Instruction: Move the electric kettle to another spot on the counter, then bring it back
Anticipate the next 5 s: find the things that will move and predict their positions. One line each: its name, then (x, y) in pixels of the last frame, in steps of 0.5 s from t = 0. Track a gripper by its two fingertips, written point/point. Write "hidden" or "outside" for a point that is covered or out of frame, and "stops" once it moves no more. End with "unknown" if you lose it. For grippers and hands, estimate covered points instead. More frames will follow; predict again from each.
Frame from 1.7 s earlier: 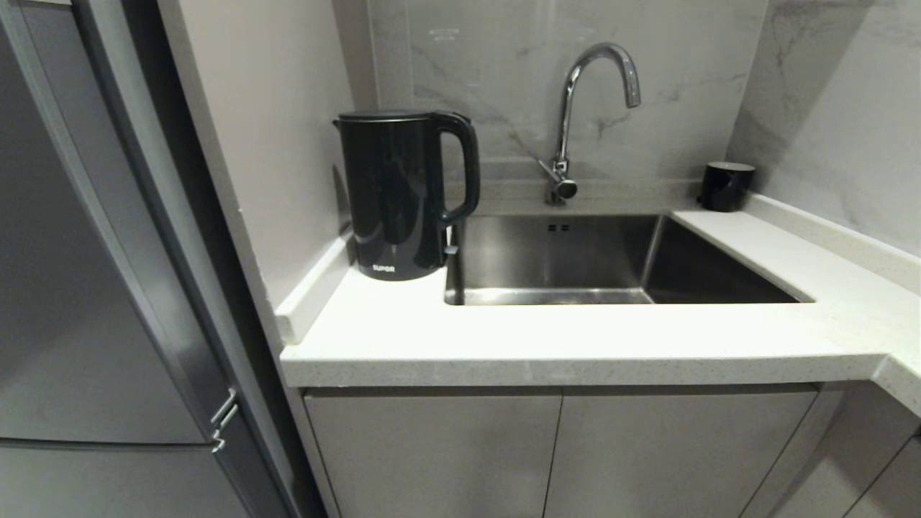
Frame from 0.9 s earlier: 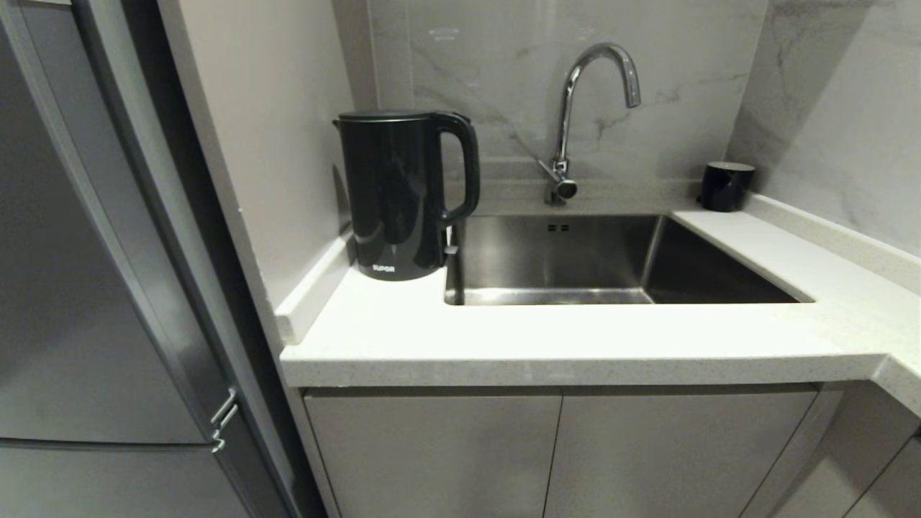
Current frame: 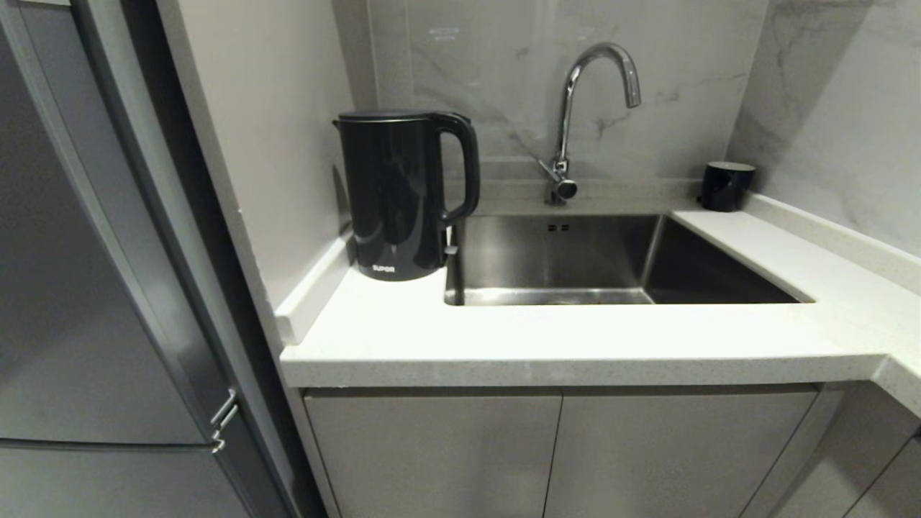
black electric kettle: (401, 193) (404, 235) (408, 274) (411, 307) (412, 327) (414, 341) (414, 353) stops

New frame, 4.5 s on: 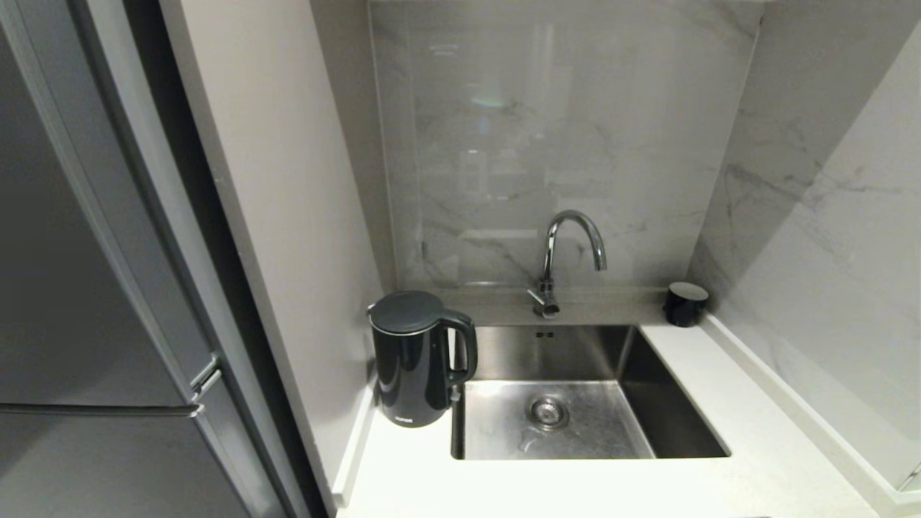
black electric kettle: (416, 358) (416, 358) (335, 376) (255, 397) (190, 421) (125, 446) stops
robot's left gripper: outside outside outside outside outside outside outside (103, 420)/(106, 420) (203, 425)/(206, 425) (232, 449)/(235, 449) (202, 459)/(253, 447)

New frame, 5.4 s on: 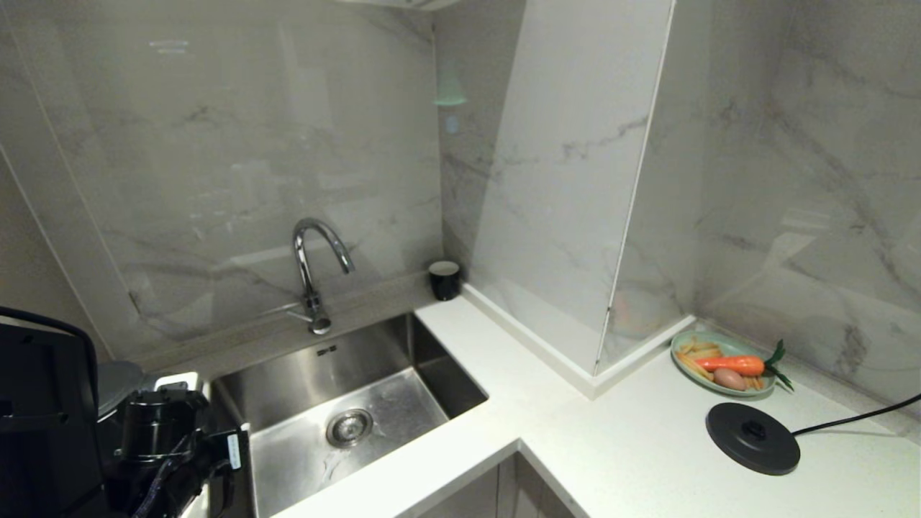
robot's left gripper: (195, 439)/(262, 424) (200, 427)/(271, 411) (207, 413)/(277, 396) (206, 418)/(276, 403) (204, 403)/(273, 388) (199, 392)/(269, 376) (194, 392)/(265, 376) (190, 392)/(261, 375) (197, 392)/(268, 377) (196, 393)/(267, 377) (211, 390)/(246, 382)

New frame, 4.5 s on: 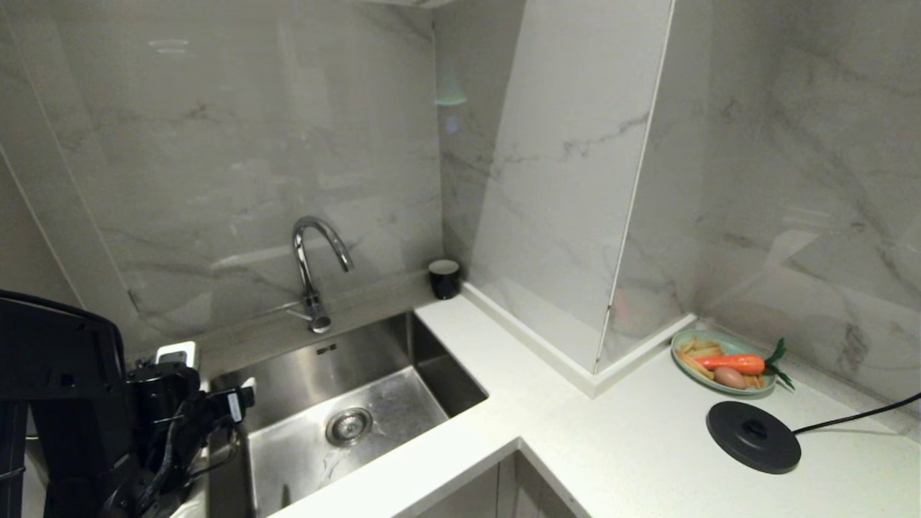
black electric kettle: (121, 448) (121, 448) (121, 448) (123, 437) (131, 418) (146, 398) (161, 380) (177, 382) (182, 383) stops
robot's left gripper: (196, 394)/(267, 378) (210, 390)/(247, 382) (219, 387)/(235, 383) (217, 370)/(234, 367) (216, 348)/(233, 346) (241, 325)/(259, 324) (270, 320)/(288, 320) (280, 321)/(298, 321) (282, 323)/(300, 322) (284, 323)/(302, 323) (289, 326)/(307, 326)

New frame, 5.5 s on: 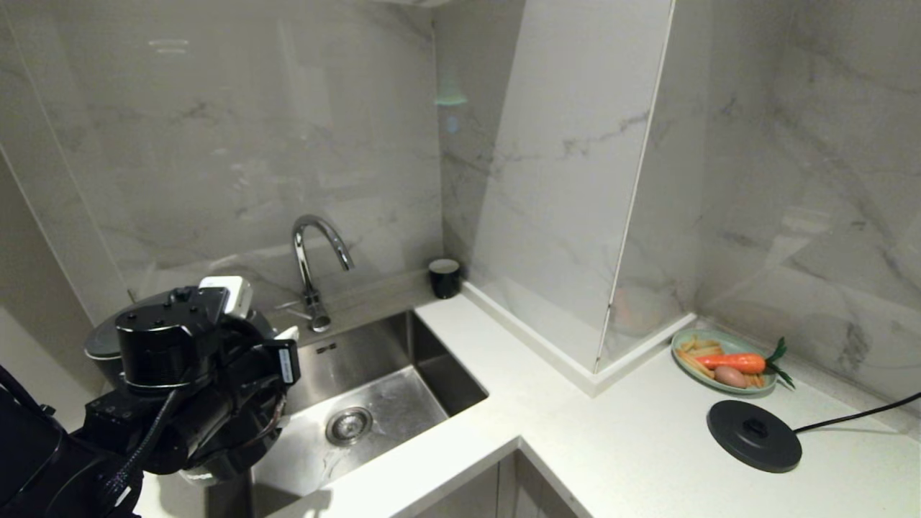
black electric kettle: (190, 386) (192, 387) (194, 388) (196, 388) (195, 391) (194, 396) (194, 400) (196, 403) (206, 399) (227, 384) (249, 370)
robot's left gripper: (290, 325)/(308, 325) (292, 325)/(309, 325) (294, 328)/(311, 328) (294, 328)/(312, 328) (294, 330)/(311, 330) (292, 337)/(310, 336) (291, 339)/(308, 339) (290, 343)/(308, 343) (296, 341)/(314, 341) (309, 328)/(326, 328) (342, 310)/(359, 310)

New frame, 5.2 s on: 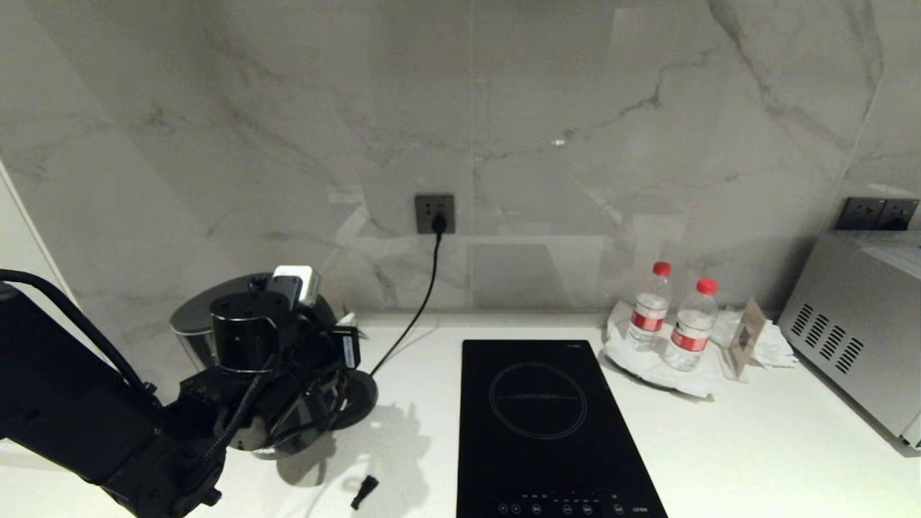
black electric kettle: (258, 364) (270, 366) (277, 365) (275, 360) (273, 351) (277, 337) (295, 328) (300, 324) (305, 323) (309, 324) (314, 326)
robot's left gripper: (350, 310)/(367, 311) (368, 315)/(385, 316) (369, 314)/(386, 316) (366, 305)/(384, 306) (362, 299)/(379, 300) (367, 278)/(385, 277) (383, 267)/(400, 266) (382, 268)/(398, 267) (386, 275)/(401, 274) (389, 283)/(403, 282) (392, 287)/(406, 287)

